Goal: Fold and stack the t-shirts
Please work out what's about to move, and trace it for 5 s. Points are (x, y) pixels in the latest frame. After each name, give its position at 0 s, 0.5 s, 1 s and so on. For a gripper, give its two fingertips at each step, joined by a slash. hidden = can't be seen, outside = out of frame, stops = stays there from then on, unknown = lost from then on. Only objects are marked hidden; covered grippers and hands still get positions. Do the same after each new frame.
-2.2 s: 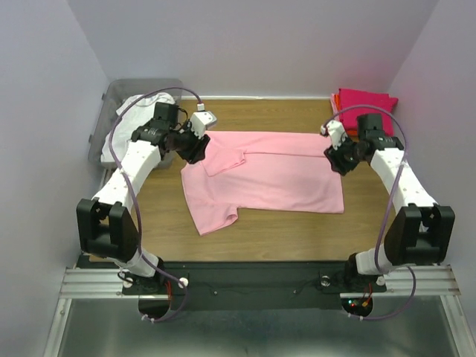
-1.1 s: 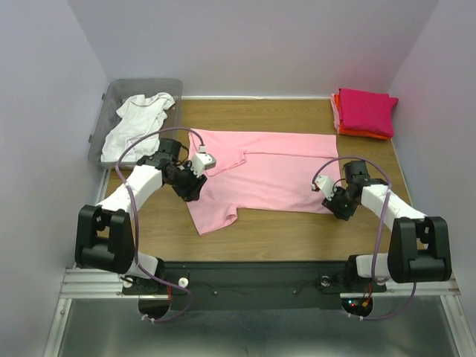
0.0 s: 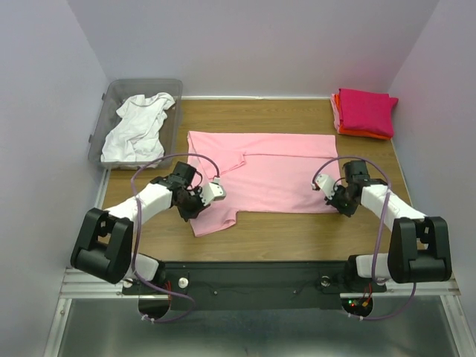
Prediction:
light pink t-shirt: (257, 176) (258, 176) (261, 168) (261, 165) (261, 164) (261, 164) (261, 167) (262, 178) stops
robot's left gripper: (196, 216)/(196, 216) (195, 204)/(195, 204) (194, 175)/(194, 175) (198, 161)/(198, 161) (193, 155)/(198, 160) (182, 169)/(189, 176) (187, 186)/(188, 186) (184, 198)/(187, 201) (187, 191)/(193, 197) (197, 195)/(202, 199) (203, 194)/(203, 194)
robot's right gripper: (343, 211)/(343, 211) (347, 203)/(347, 203) (342, 183)/(342, 183) (338, 168)/(338, 168) (335, 168)/(340, 160) (336, 177)/(345, 170) (339, 185)/(341, 184) (341, 199)/(349, 194) (310, 171)/(318, 168) (252, 183)/(259, 182) (236, 196)/(243, 197)

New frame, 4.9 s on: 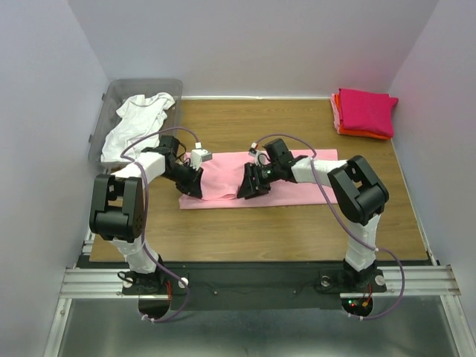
light pink t-shirt: (263, 179) (263, 179) (262, 178) (261, 177) (261, 176) (260, 175) (260, 179) (259, 179) (257, 172) (255, 170) (253, 164)
robot's left gripper: (202, 196)/(202, 196) (205, 169)/(205, 169) (200, 154)/(202, 155) (197, 152)/(200, 154) (226, 173)/(228, 174) (226, 161)/(230, 163) (210, 162)/(214, 164) (206, 168)/(210, 170) (220, 129)/(226, 132) (230, 152)/(235, 154) (235, 146)/(239, 148)
robot's right gripper: (237, 196)/(244, 197) (239, 184)/(246, 183) (262, 187)/(268, 186) (292, 183)/(296, 181) (316, 177)/(321, 176) (315, 185)/(319, 183) (315, 160)/(319, 159) (316, 182)/(319, 181) (285, 200)/(288, 198) (283, 203)/(285, 202) (271, 195)/(275, 195)

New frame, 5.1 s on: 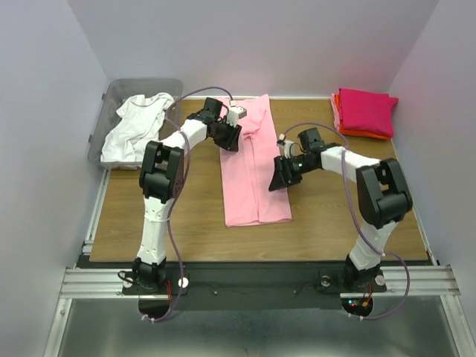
light pink t-shirt: (253, 161) (253, 161) (253, 161) (253, 161) (253, 161) (253, 161) (252, 160) (252, 153) (250, 146) (249, 142) (249, 142)
robot's left gripper: (234, 147)/(239, 150) (219, 160)/(226, 173) (229, 213)/(230, 226) (231, 217)/(231, 229) (234, 222)/(234, 225) (233, 226)/(233, 226) (232, 200)/(232, 200) (229, 169)/(229, 169) (228, 148)/(228, 148) (220, 133)/(223, 144) (218, 157)/(221, 166)
robot's right gripper: (268, 190)/(276, 188) (284, 197)/(289, 184) (288, 228)/(288, 215) (286, 222)/(285, 209) (283, 221)/(282, 215) (285, 221)/(285, 221) (283, 207)/(283, 207) (281, 174)/(281, 174) (276, 153)/(276, 153) (273, 149)/(276, 133) (278, 163)/(280, 156)

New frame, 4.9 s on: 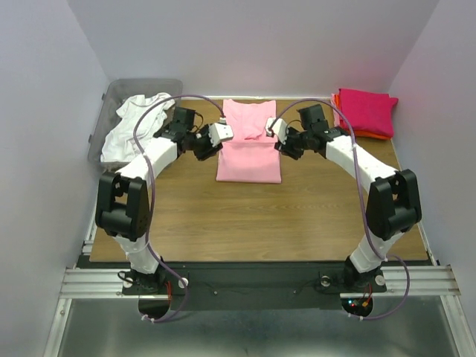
light pink t-shirt: (249, 142) (249, 142) (249, 142) (253, 153) (256, 189) (255, 203) (253, 204) (251, 207) stops
robot's left gripper: (214, 147)/(217, 155) (222, 172)/(224, 183) (223, 178)/(223, 178) (226, 162)/(226, 162) (229, 207)/(229, 207) (227, 189)/(227, 189) (225, 189)/(225, 189) (221, 184)/(222, 193) (243, 179)/(244, 190) (249, 191)/(249, 197) (249, 189)/(249, 197)
robot's right gripper: (281, 153)/(283, 146) (275, 186)/(277, 177) (274, 178)/(274, 178) (280, 166)/(280, 166) (285, 201)/(285, 201) (288, 200)/(288, 200) (279, 194)/(279, 194) (274, 186)/(277, 179) (257, 175)/(258, 174) (250, 176)/(251, 176) (245, 191)/(246, 191)

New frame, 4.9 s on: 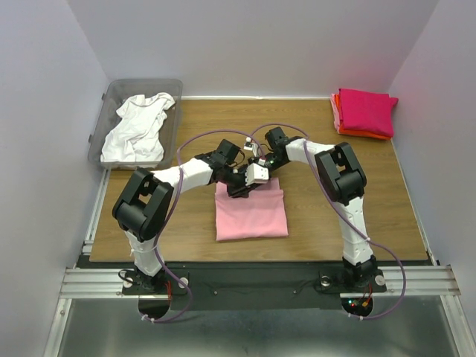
light pink t-shirt: (251, 210) (251, 210) (250, 208) (249, 206) (249, 206) (249, 202) (248, 201) (248, 201) (248, 201) (255, 183) (257, 178)
robot's left gripper: (249, 190)/(249, 197) (249, 194)/(249, 194) (248, 183)/(248, 183) (248, 184)/(248, 184) (248, 183)/(248, 183) (246, 173)/(246, 173) (246, 173)/(246, 173) (239, 146)/(241, 154) (233, 181)/(236, 184) (226, 165)/(229, 166) (238, 165)/(241, 166)
robot's right gripper: (246, 191)/(246, 191) (245, 191)/(246, 191) (246, 192)/(247, 192) (244, 182)/(245, 182) (245, 181)/(246, 181) (246, 189)/(246, 188) (246, 181)/(248, 180) (263, 141)/(269, 136) (262, 178)/(266, 177) (267, 165)/(270, 165) (260, 168)/(264, 168)

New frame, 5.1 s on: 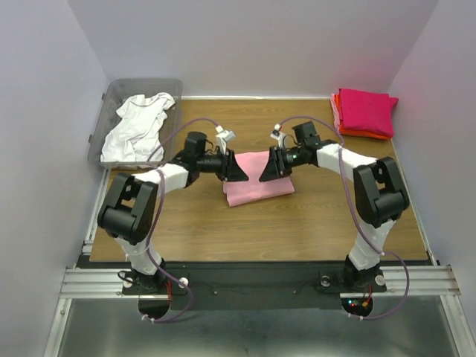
light pink t-shirt: (257, 178) (255, 178) (254, 178) (256, 174) (256, 174) (257, 168) stops
robot's left gripper: (245, 176)/(248, 177) (234, 191)/(236, 191) (249, 199)/(251, 200) (235, 199)/(237, 199) (243, 144)/(245, 145) (233, 149)/(235, 148) (248, 121)/(255, 128) (277, 178)/(278, 189) (281, 184)/(281, 192) (283, 181)/(283, 181) (288, 178)/(288, 178)
robot's right gripper: (259, 180)/(262, 180) (269, 194)/(271, 195) (257, 198)/(259, 199) (268, 202)/(270, 203) (275, 156)/(277, 156) (278, 147)/(281, 147) (286, 125)/(301, 125) (306, 145)/(325, 150) (300, 159)/(318, 167) (292, 167)/(303, 180) (282, 165)/(289, 176)

